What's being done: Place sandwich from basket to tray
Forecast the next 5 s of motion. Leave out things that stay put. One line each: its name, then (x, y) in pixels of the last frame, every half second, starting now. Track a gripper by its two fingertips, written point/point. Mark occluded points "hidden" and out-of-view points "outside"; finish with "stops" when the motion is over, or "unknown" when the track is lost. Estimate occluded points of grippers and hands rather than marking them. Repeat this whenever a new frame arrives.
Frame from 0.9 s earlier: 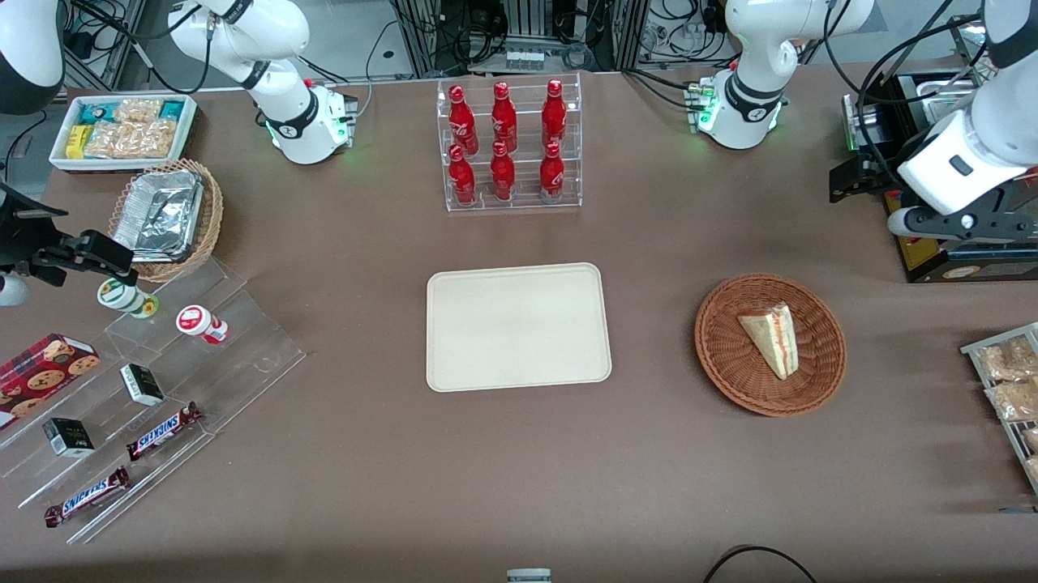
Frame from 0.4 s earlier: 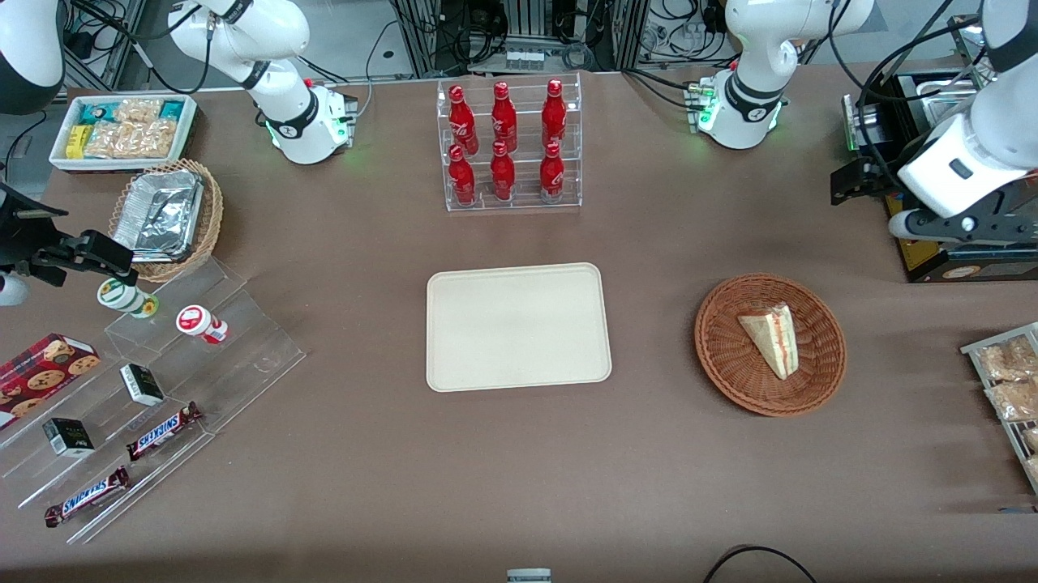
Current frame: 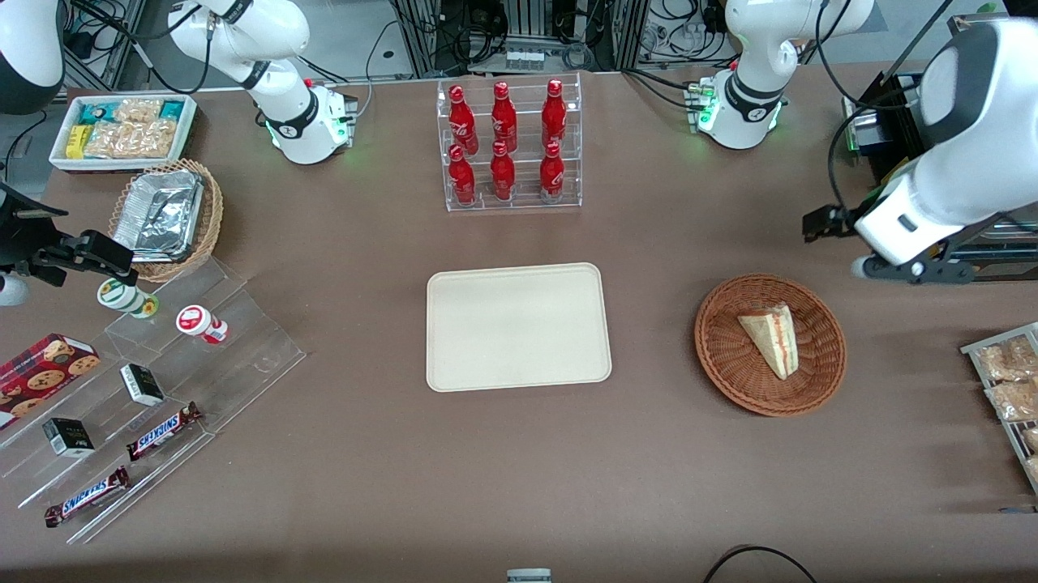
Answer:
triangular sandwich: (772, 338) (772, 338) (772, 338) (772, 338) (772, 338) (772, 338) (772, 338) (744, 329) (693, 315) (609, 310) (562, 311)
gripper: (809, 236)/(869, 240) (779, 280)/(831, 283) (776, 300)/(825, 300) (775, 323)/(817, 308) (766, 329)/(804, 309) (756, 334)/(793, 315) (760, 333)/(779, 323) (763, 314)/(771, 310) (692, 294)/(700, 293) (606, 284)/(614, 283) (536, 292)/(543, 290)

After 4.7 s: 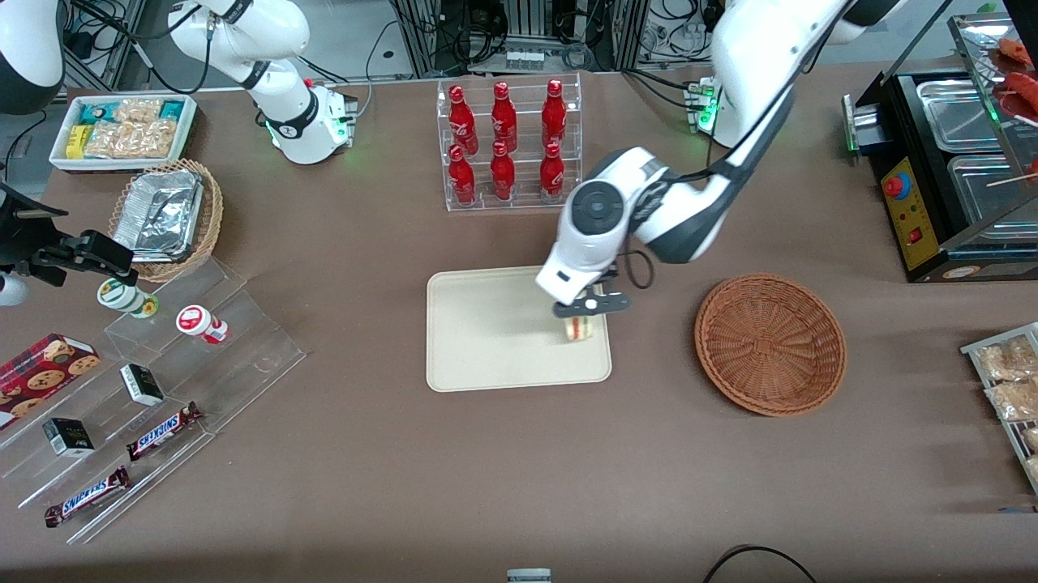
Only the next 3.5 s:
triangular sandwich: (574, 308) (552, 313) (531, 318) (521, 321) stops
gripper: (574, 287)/(582, 286) (522, 298)/(529, 297) (515, 307)/(522, 306) (510, 307)/(525, 305) (495, 311)/(538, 303) (525, 302)/(573, 295) (594, 308)/(646, 301) (634, 307)/(688, 303)

